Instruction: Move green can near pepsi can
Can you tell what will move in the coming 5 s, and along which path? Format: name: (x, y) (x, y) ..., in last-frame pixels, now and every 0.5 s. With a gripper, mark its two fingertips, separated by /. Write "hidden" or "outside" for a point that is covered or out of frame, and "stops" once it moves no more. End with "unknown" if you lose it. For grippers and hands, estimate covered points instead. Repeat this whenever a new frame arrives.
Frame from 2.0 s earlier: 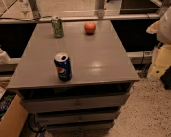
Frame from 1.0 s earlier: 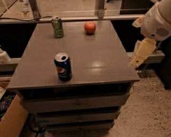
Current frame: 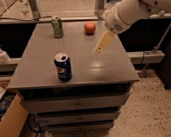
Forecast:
robot gripper: (95, 52)/(102, 16) (94, 51)/(101, 16) (87, 51)/(96, 18) (77, 46)/(88, 20) (68, 43)/(79, 21) (60, 39)/(70, 21) (55, 36)/(63, 20) (50, 33)/(58, 18) (46, 32)/(54, 19) (49, 28)/(53, 22) (50, 26)/(54, 21)

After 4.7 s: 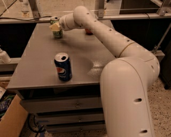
green soda can: (57, 27) (58, 25) (62, 28) (69, 32) (75, 37) (83, 46) (88, 54) (87, 60) (81, 63) (76, 66) (74, 68)
blue pepsi can: (63, 67) (63, 67) (63, 67) (63, 67) (63, 67) (63, 67) (63, 67) (63, 67) (62, 67) (61, 67) (60, 67)
robot gripper: (50, 28)/(53, 22) (51, 26)/(54, 20) (55, 28)/(59, 22) (61, 34)/(66, 26) (67, 39)/(73, 29) (76, 50)/(82, 38) (80, 58)/(86, 45) (80, 65)/(85, 51) (73, 68)/(79, 54) (69, 71)/(74, 56) (68, 74)/(72, 59)

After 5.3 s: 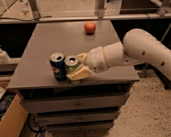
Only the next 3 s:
green soda can: (73, 70) (71, 70) (70, 70) (70, 70) stops
blue pepsi can: (59, 67) (57, 66) stops
robot gripper: (67, 76)/(70, 60) (64, 76)/(68, 61) (63, 77)/(67, 61) (65, 81)/(70, 57) (72, 89)/(77, 51) (85, 84)/(95, 49) (98, 80)/(112, 47)

